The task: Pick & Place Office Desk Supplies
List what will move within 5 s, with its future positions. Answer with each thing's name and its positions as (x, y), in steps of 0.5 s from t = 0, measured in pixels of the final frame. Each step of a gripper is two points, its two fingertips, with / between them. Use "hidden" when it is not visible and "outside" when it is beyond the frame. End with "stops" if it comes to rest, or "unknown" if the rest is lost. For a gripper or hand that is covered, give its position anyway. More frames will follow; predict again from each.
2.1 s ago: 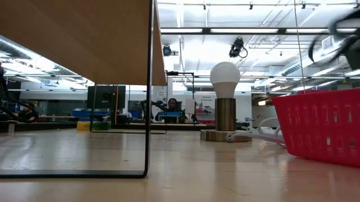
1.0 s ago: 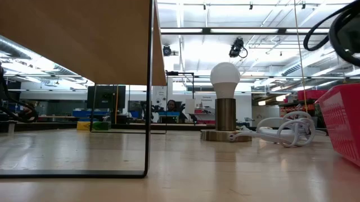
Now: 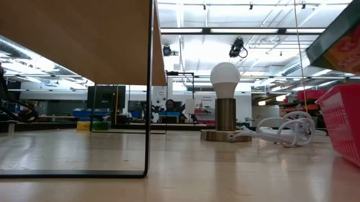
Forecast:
red plastic basket: (344, 121) (344, 121) (344, 121) (344, 121) (344, 121) (344, 121) (344, 121) (346, 120) (351, 118) stops
dark green and orange box: (341, 44) (354, 52) hidden hidden hidden hidden hidden hidden hidden hidden hidden
robot's left gripper: outside outside outside outside outside outside (143, 1)/outside (143, 2)/outside (142, 3)/outside (141, 8)/(136, 5) (141, 8)/(136, 5)
robot's right gripper: outside outside outside outside outside outside outside outside outside outside outside/(350, 50)

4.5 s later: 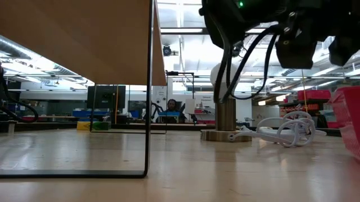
red plastic basket: (351, 119) (351, 119) (351, 120) (350, 120) (333, 125) (329, 126) stops
robot's left gripper: (141, 8)/(136, 5) (141, 8)/(136, 5) (141, 8)/(136, 5) (141, 8)/(136, 5) outside outside (94, 25)/(93, 20) (89, 62)/(91, 61) (97, 30)/(96, 25) (82, 36)/(84, 31) (83, 57)/(85, 55)
robot's right gripper: outside outside/(350, 50) outside outside (293, 76)/(282, 67) (251, 6)/(250, 6) outside outside/(263, 4) outside outside outside

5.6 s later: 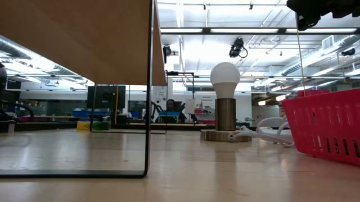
robot's left gripper: (85, 71)/(88, 70) (85, 84)/(88, 82) (91, 115)/(95, 113) (95, 123)/(100, 122) (94, 130)/(97, 128) (92, 126)/(92, 126) (95, 110)/(95, 110) (99, 111)/(100, 110) (89, 123)/(94, 122) (89, 133)/(95, 130) (86, 131)/(86, 131)

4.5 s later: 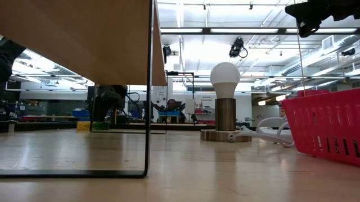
yellow and green crayon box: (93, 126) (91, 126) (89, 123) (90, 118) (91, 122) (92, 126) (92, 126) (91, 126) (94, 126) (94, 126) (88, 126)
robot's left gripper: (89, 133)/(95, 130) (86, 131)/(86, 131) (87, 116)/(87, 116) (87, 106)/(87, 105) (87, 97)/(87, 97) (82, 102)/(83, 102) (94, 112)/(99, 111) (86, 124)/(91, 124) (93, 121)/(99, 122) (97, 123)/(104, 123) (92, 126)/(98, 126)
robot's right gripper: outside/(287, 9) outside/(287, 8) outside/(287, 8) outside/(287, 8) (294, 4)/(282, 16) (291, 20)/(280, 30) (291, 19)/(280, 30) (291, 19)/(280, 30) (287, 22)/(278, 33) stops

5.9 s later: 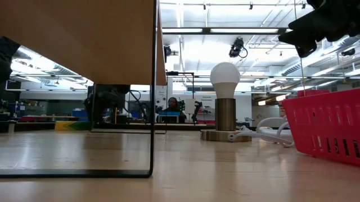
yellow and green crayon box: (73, 126) (71, 126) (70, 126) (70, 126) (70, 126) (70, 126) (70, 126) (70, 126) (76, 126) (92, 126) (100, 127)
robot's left gripper: (87, 125)/(91, 125) (85, 118)/(89, 118) (78, 109)/(81, 109) (79, 110)/(79, 110) (75, 117)/(82, 118) (82, 118)/(91, 120) (65, 112)/(66, 112) (65, 123)/(65, 123) (73, 125)/(73, 125) (98, 126)/(98, 126) (96, 121)/(97, 121)
robot's right gripper: (289, 26)/(279, 38) (290, 29)/(280, 40) (290, 29)/(280, 40) (293, 33)/(282, 44) (294, 35)/(283, 45) (295, 35)/(283, 45) (297, 39)/(285, 48) (298, 39)/(285, 48) (297, 38)/(285, 47) (296, 33)/(283, 43) (295, 34)/(283, 43)

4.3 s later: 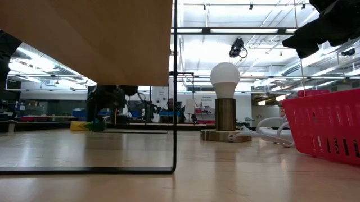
yellow and green crayon box: (88, 126) (96, 126) (104, 127) (112, 127) stops
robot's left gripper: (86, 126)/(86, 126) (106, 123)/(106, 123) (92, 119)/(93, 120) (86, 117)/(87, 117) (121, 75)/(125, 73) outside (91, 19)/outside (109, 18)/(95, 1) (117, 13)/outside (114, 45)/(118, 41) (96, 76)/(105, 78)
robot's right gripper: (296, 33)/(283, 43) (295, 34)/(283, 43) (294, 34)/(283, 44) (289, 34)/(280, 44) (289, 35)/(279, 43) (288, 29)/(278, 38) (261, 36)/(257, 44) (262, 66)/(262, 67) (263, 104)/(264, 102) (250, 101)/(251, 100) (250, 101)/(251, 100)

